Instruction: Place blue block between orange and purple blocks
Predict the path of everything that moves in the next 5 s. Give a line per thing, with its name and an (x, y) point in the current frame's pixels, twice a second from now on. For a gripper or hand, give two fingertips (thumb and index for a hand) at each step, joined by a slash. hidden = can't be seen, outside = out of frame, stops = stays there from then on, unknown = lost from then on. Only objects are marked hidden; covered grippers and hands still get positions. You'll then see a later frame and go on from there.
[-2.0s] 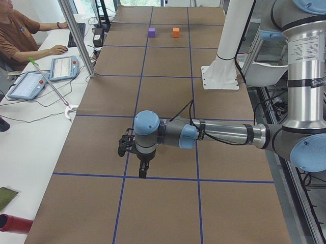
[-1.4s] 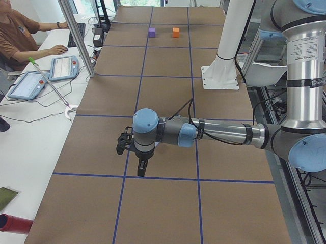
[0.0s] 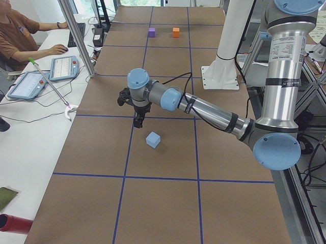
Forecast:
light blue block: (153, 140) (154, 140) (154, 140) (154, 140) (155, 140) (155, 140) (155, 137) (154, 135) (155, 127) (156, 105) (157, 83)
human hand on the right: (68, 28)/(72, 25) (68, 33)/(73, 31) (67, 39)/(73, 36) (67, 43)/(73, 40) (67, 44)/(73, 41) (67, 44)/(73, 41) (68, 43)/(73, 40) (68, 42)/(73, 39) (68, 41)/(73, 37) (68, 40)/(72, 36) (68, 38)/(72, 34)
robot's left gripper: (140, 127)/(148, 113) (144, 131)/(152, 120) (147, 139)/(155, 128) (146, 144)/(154, 133) (148, 141)/(156, 130) (149, 142)/(156, 130) (149, 144)/(157, 133) (152, 144)/(157, 137) (152, 127)/(155, 120) (154, 91)/(155, 84) (159, 75)/(159, 69)
robot's right gripper: (166, 3)/outside (166, 3)/outside (166, 3)/outside (166, 3)/outside (166, 3)/outside (167, 3)/outside (167, 3)/outside (166, 3)/outside (166, 3)/outside (161, 2)/outside outside

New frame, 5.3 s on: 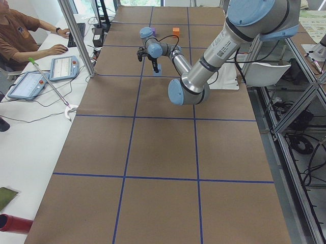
light blue block: (157, 70) (158, 71) (158, 73) (158, 73) (158, 73) hidden hidden hidden (158, 73) (157, 65) (156, 58)
human hand on the right: (68, 38)/(71, 34) (68, 34)/(72, 31) (69, 31)/(72, 28) stops
robot's left gripper: (157, 73)/(157, 67) (158, 73)/(157, 68) (158, 75)/(158, 69) (152, 71)/(152, 63) (142, 78)/(143, 68) (139, 96)/(141, 84) (136, 110)/(140, 97) (136, 111)/(139, 99) stops
robot's right gripper: outside outside outside (150, 1)/outside (155, 18)/(156, 14) (157, 43)/(158, 37) (156, 62)/(157, 55) (157, 71)/(156, 63) (158, 75)/(158, 67) (157, 76)/(157, 71) (155, 70)/(155, 65)

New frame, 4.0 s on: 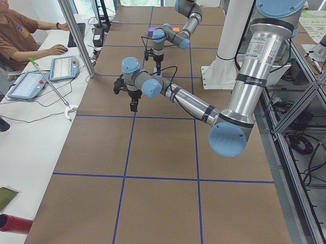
light blue block: (158, 73) (157, 65) (156, 58) (155, 49) (158, 35) (160, 22) (162, 23) (163, 26) (163, 29) (163, 32) (162, 33)
robot's right gripper: (158, 75)/(158, 67) (157, 76)/(157, 71) (155, 70)/(155, 65) (154, 51)/(155, 46) (155, 34)/(155, 30) (160, 22)/(160, 19) (161, 23)/(161, 20) (163, 29)/(163, 25) (163, 32)/(162, 29) stops

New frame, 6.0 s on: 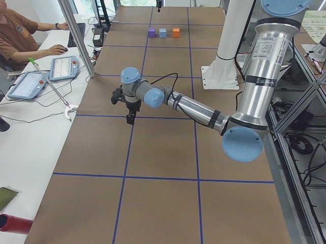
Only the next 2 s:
robot's left gripper: (133, 124)/(138, 111) (132, 157)/(140, 143) (140, 180)/(147, 163) (138, 180)/(144, 163) (137, 179)/(142, 161)
robot's right gripper: (158, 12)/(157, 8) (167, 5)/(165, 1) (170, 4)/(169, 1) stops

